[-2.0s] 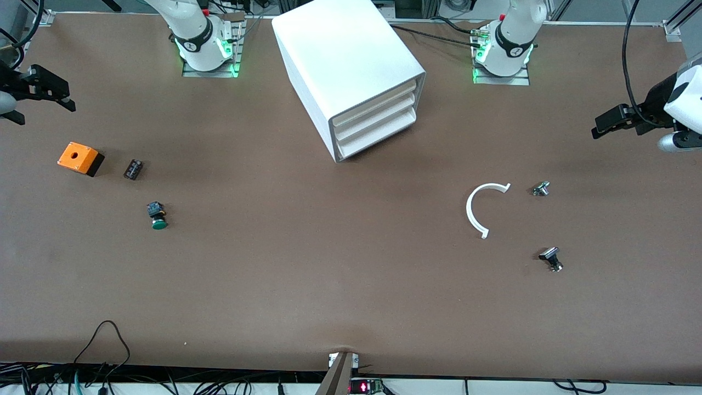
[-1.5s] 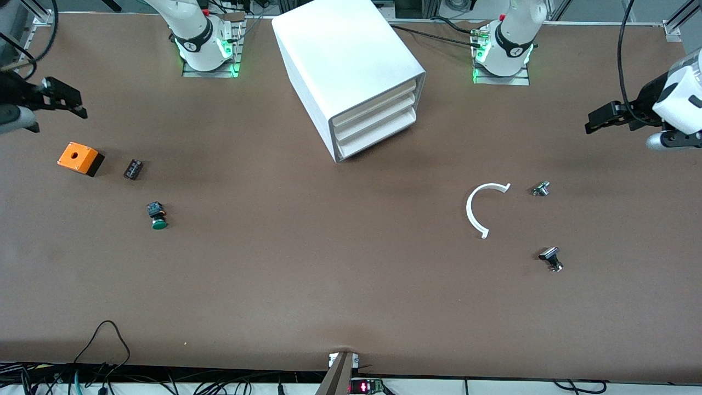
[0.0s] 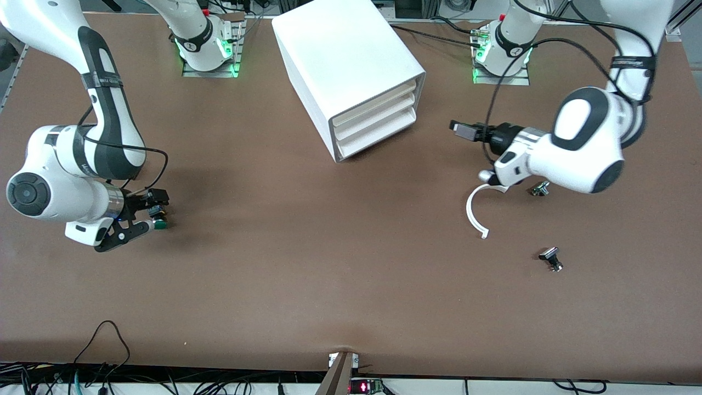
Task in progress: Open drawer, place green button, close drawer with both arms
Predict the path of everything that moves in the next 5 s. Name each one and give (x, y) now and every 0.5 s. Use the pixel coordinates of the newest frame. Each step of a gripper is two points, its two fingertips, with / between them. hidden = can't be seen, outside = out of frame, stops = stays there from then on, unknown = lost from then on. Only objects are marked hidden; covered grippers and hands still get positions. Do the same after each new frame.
green push button: (157, 215) (157, 215) (157, 215) (157, 215) (157, 215) (157, 215) (157, 215) (157, 215) (153, 220) (147, 226) (173, 225)
white drawer: (360, 111) (360, 111) (360, 111) (360, 111) (360, 111) (360, 111) (367, 119) (374, 127) (380, 135) (384, 142) (386, 145)
robot's left gripper: (451, 125)/(474, 127) (415, 133)/(437, 136) (395, 140)/(413, 144) (374, 134)/(393, 139) (372, 132)/(384, 135) (371, 131)/(378, 133) (376, 136)/(381, 137) (387, 149)/(394, 149) (394, 159)/(402, 160) (402, 170)/(415, 170) (452, 176)/(473, 177)
robot's right gripper: (133, 216)/(164, 202) (139, 228)/(166, 211) (139, 216)/(164, 200) (136, 216)/(161, 200) (134, 212)/(160, 198) (136, 213)/(161, 200) (137, 219)/(162, 205) (149, 217)/(161, 209) (149, 217)/(159, 209) (141, 225)/(152, 215) (158, 235)/(169, 220)

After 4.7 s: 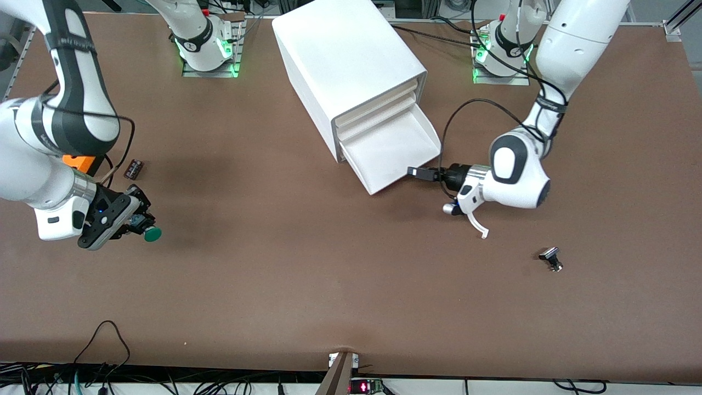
green push button: (145, 228) (187, 223) (304, 175) (340, 171) (373, 169) (387, 166) stops
robot's left gripper: (410, 171)/(425, 171) (478, 169)/(502, 171) (545, 151)/(580, 154) (577, 137)/(618, 139) (600, 122)/(644, 120) (592, 126)/(635, 121) (596, 126)/(639, 121) (605, 127)/(647, 120) stops
robot's right gripper: (139, 231)/(150, 219) (179, 231)/(188, 216) (294, 189)/(294, 173) (369, 170)/(363, 158) (385, 177)/(377, 167) (386, 173)/(377, 164) (390, 172)/(381, 163) (389, 172)/(381, 162) (397, 173)/(380, 154) (398, 178)/(379, 155) (353, 206)/(346, 177)

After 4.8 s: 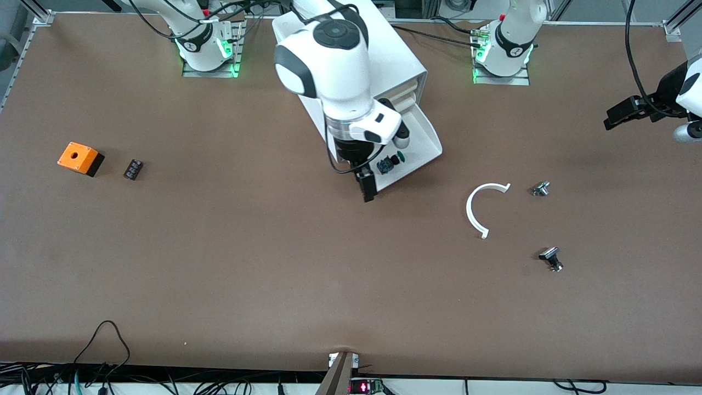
robot's left gripper: (607, 126)/(649, 119) (607, 126)/(649, 119) (606, 127)/(648, 119) (605, 127)/(647, 120) (610, 127)/(651, 120) (609, 128)/(650, 120) (596, 132)/(636, 124) (531, 148)/(568, 137) (514, 166)/(548, 154) (484, 186)/(512, 172) (431, 190)/(456, 175)
robot's right gripper: (369, 199)/(357, 172) (326, 213)/(339, 183) (265, 212)/(299, 200) (158, 221)/(196, 222) (69, 190)/(113, 188) (22, 173)/(72, 163) outside/(49, 137) (5, 130)/(55, 119) (19, 109)/(66, 99) (34, 103)/(80, 93) (41, 105)/(85, 95)

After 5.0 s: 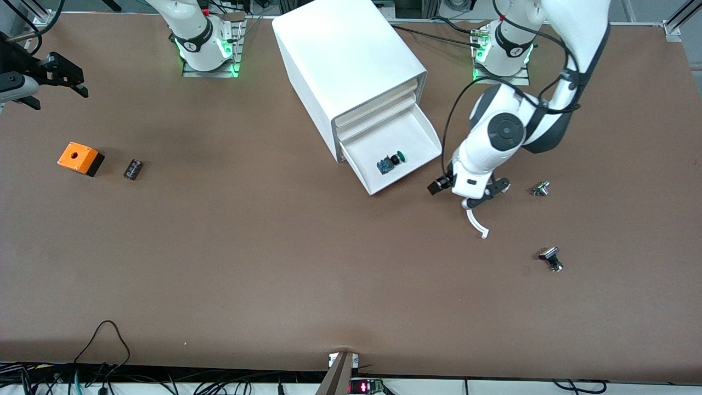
green push button: (391, 162) (391, 162) (385, 157) (369, 135) hidden hidden hidden hidden hidden hidden hidden
white drawer: (386, 145) (386, 145) (380, 137) (363, 115) (360, 111) stops
robot's left gripper: (435, 190)/(459, 175) (406, 184)/(429, 170) (395, 179)/(418, 166) (373, 155)/(396, 141) (368, 146)/(390, 132) (423, 186)/(448, 172) (486, 171)/(519, 162) (551, 137)/(591, 130) (594, 120)/(638, 116) (593, 120)/(638, 117) (599, 120)/(643, 117)

